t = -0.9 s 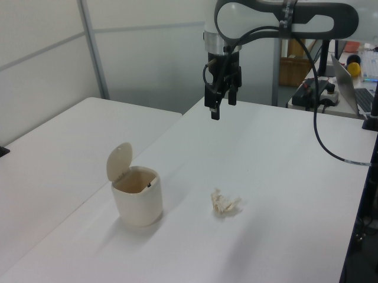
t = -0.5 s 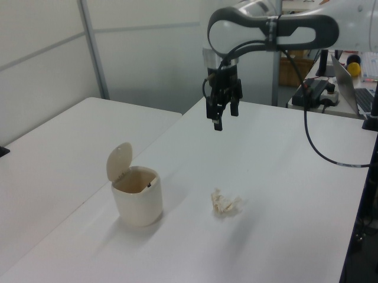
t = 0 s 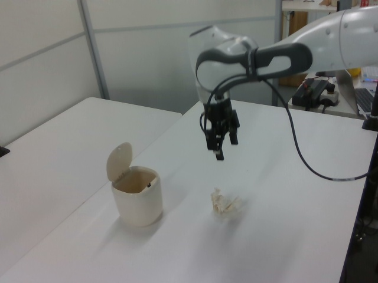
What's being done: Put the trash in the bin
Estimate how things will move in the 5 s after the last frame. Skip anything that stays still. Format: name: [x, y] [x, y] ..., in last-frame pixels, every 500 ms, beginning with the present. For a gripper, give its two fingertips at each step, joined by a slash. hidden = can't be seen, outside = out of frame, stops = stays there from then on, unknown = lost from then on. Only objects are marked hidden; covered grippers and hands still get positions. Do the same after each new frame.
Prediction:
crumpled white tissue: [224, 203] [224, 203] [225, 203] [221, 197] [200, 174] [161, 153] [140, 186] [144, 189] hidden hidden hidden
gripper: [235, 145]/[222, 159] [231, 178]/[220, 195] [222, 199]/[215, 210] [218, 204]/[216, 205] [199, 171]/[199, 171] [154, 153]/[153, 153] [138, 164]/[132, 171] [168, 148]/[155, 163] [227, 115]/[213, 129] [237, 111]/[222, 126] [233, 113]/[218, 128]

